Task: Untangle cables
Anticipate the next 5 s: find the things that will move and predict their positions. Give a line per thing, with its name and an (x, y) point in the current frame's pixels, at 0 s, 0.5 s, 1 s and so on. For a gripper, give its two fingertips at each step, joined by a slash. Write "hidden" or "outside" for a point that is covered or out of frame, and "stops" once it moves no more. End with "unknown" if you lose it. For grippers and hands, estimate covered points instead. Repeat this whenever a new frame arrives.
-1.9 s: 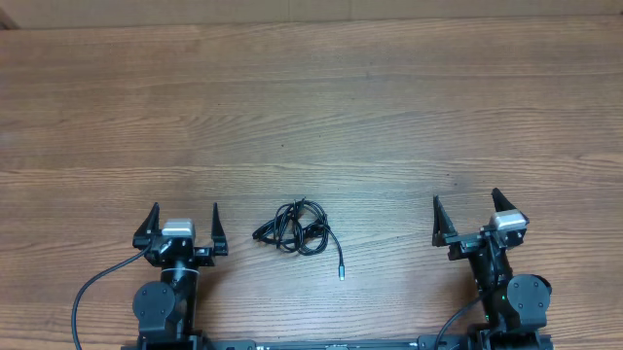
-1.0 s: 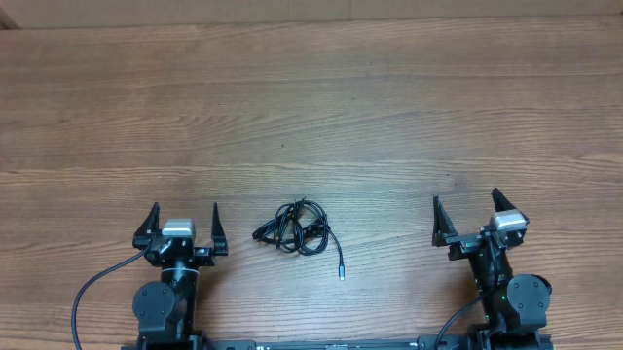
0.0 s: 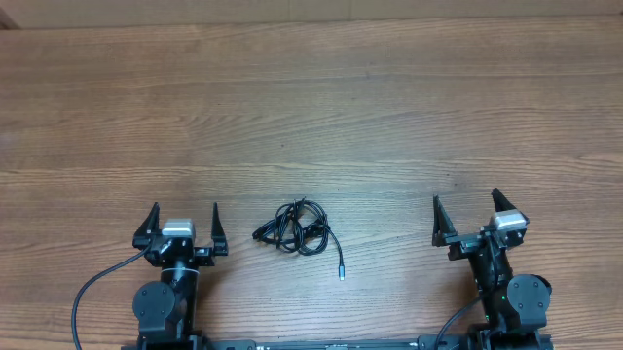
robot's left gripper: (161, 205)/(214, 205) (161, 205)/(214, 205) (161, 205)/(214, 205) (161, 205)/(214, 205) (162, 205)/(215, 205) (167, 212)/(220, 213) (172, 200)/(224, 205) (171, 178)/(223, 183) (165, 175)/(219, 180) (182, 180)/(232, 186) (207, 177)/(255, 189)

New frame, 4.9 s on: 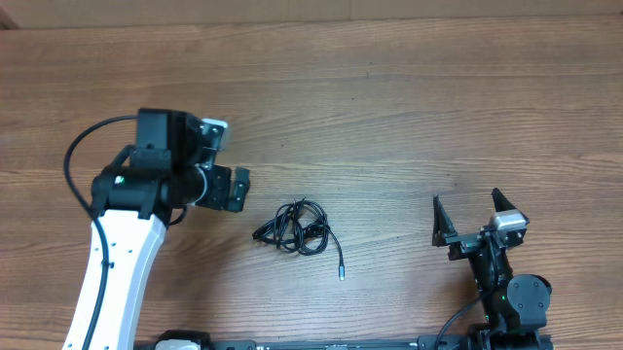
tangled black cable bundle: (298, 229) (298, 229) (298, 229) (298, 229) (298, 229) (298, 229) (298, 229) (295, 229) (292, 229) (292, 223) (293, 211)
robot's left gripper: (199, 176)/(248, 185) (224, 190)/(269, 206) (228, 180)/(273, 196) (228, 199)/(272, 214) (231, 201)/(273, 216) (243, 191)/(283, 213) (262, 199)/(297, 223) (269, 208)/(300, 228) (283, 217)/(286, 219) (284, 218)/(284, 218) (291, 184)/(292, 184)

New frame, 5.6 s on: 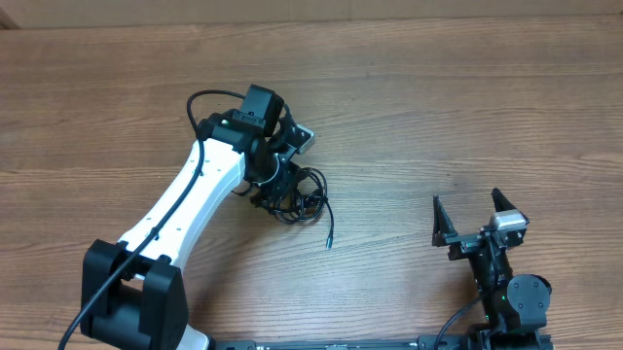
tangled black cable bundle: (295, 197) (295, 197) (298, 194) (308, 189) (320, 191) (329, 191) (334, 190) (349, 190) (354, 186) (360, 182) (366, 178)
robot's left gripper: (289, 186)/(290, 186) (288, 186)/(289, 186) (294, 184)/(294, 184) (300, 177)/(301, 177) (314, 179)/(315, 179) (318, 174)/(318, 174) (325, 173)/(325, 173) (339, 171)/(339, 171) (345, 162)/(345, 163) (351, 161)/(351, 161) (356, 160)/(356, 160)
robot's right gripper: (438, 200)/(491, 190) (438, 200)/(491, 190) (442, 198)/(496, 191) (447, 193)/(503, 185) (428, 202)/(482, 181) (405, 178)/(450, 143) (381, 203)/(400, 155) (381, 187)/(395, 151) (383, 181)/(392, 158) (383, 181)/(389, 163) (387, 171)/(387, 171)

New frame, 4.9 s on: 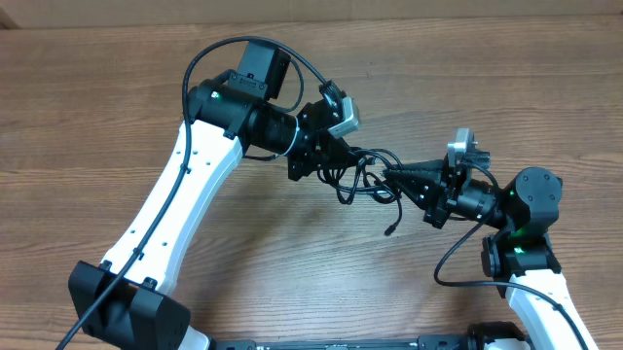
tangled black cable bundle: (364, 179) (371, 175) (380, 165) (389, 153) (391, 153) stops
robot's left gripper: (356, 160)/(356, 160) (351, 142)/(358, 187) (350, 146)/(357, 188) (365, 149)/(362, 188) (396, 153)/(385, 202) (389, 143)/(385, 193) (399, 146)/(394, 197) (402, 155)/(398, 192) (403, 155)/(400, 185) (403, 150)/(399, 190) (403, 157)/(401, 181)
robot's right gripper: (387, 171)/(387, 171) (387, 171)/(387, 171) (395, 155)/(395, 155) (406, 134)/(406, 134) stops

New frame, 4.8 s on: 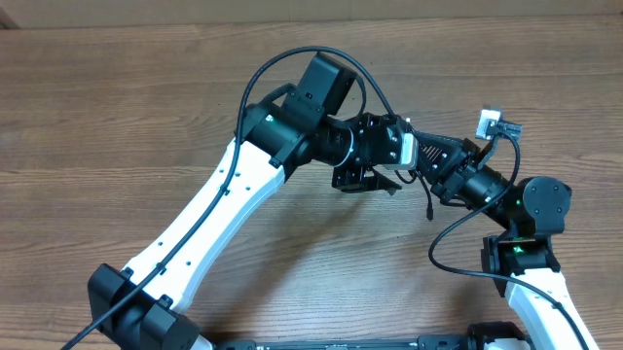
robot's left gripper: (403, 152)/(400, 186) (403, 165)/(402, 172) (403, 167)/(403, 167) (403, 165)/(403, 165) (398, 147)/(398, 147) (390, 147)/(395, 176) (398, 128)/(398, 185) (402, 138)/(398, 187) (408, 148)/(402, 189) (409, 164)/(406, 182) (408, 172)/(407, 176)

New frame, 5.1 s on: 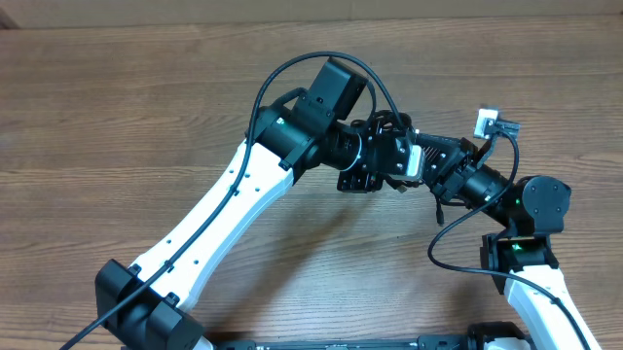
tangled black cable bundle: (399, 150) (398, 151) (393, 142) (384, 143) (376, 160) (368, 177) (364, 198) (361, 211) (364, 205) (366, 200) (368, 195)
robot's left gripper: (407, 174)/(407, 177) (403, 175)/(403, 176) (397, 152)/(397, 152) (373, 128)/(374, 128) (370, 125)/(370, 125) (368, 163)/(368, 163) (352, 179)/(352, 180) (364, 194)/(364, 194) (367, 195)/(367, 196) (372, 170)/(372, 171) (370, 163)/(370, 163)
robot's right gripper: (403, 136)/(403, 136) (405, 134)/(405, 134) (410, 130)/(410, 130) (412, 132)/(412, 132) (413, 129)/(414, 129) (399, 144)/(408, 138) (386, 171)/(394, 158) (380, 190)/(385, 173) (380, 193)/(384, 174) (383, 183)/(391, 162) (382, 185)/(390, 163)

